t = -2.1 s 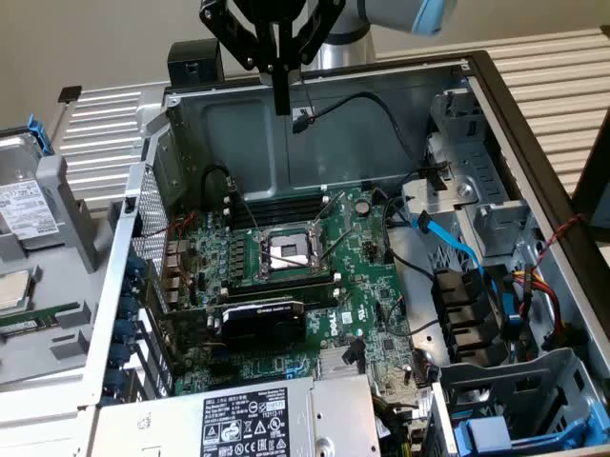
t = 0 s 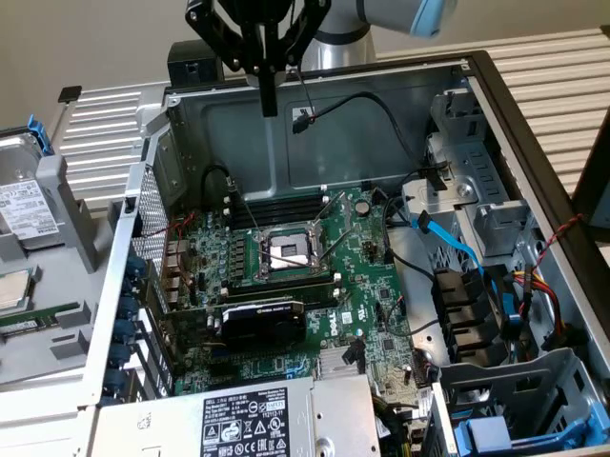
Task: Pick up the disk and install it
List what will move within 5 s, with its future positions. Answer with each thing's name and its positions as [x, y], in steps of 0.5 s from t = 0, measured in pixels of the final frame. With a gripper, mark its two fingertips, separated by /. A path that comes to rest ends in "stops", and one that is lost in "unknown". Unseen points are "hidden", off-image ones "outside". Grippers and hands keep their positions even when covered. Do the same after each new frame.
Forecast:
black robot gripper: [267, 115]/[274, 115] [246, 118]/[252, 117] [228, 121]/[234, 120] [211, 123]/[217, 122] [192, 126]/[198, 125] [175, 128]/[182, 127] [160, 129]/[167, 129] [138, 132]/[145, 131] [116, 135]/[123, 134] [93, 138]/[101, 137] [91, 133]/[99, 132]

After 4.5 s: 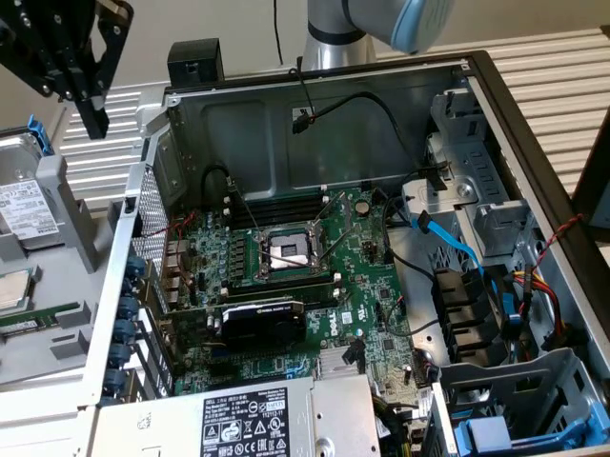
black robot gripper: [93, 138]/[101, 137] [91, 133]/[99, 132] [89, 129]/[96, 128] [84, 125]/[92, 124] [71, 125]/[79, 124] [57, 125]/[65, 124] [41, 125]/[49, 124] [25, 126]/[32, 125] [9, 127]/[16, 126] [2, 124]/[8, 123] [0, 122]/[5, 121]

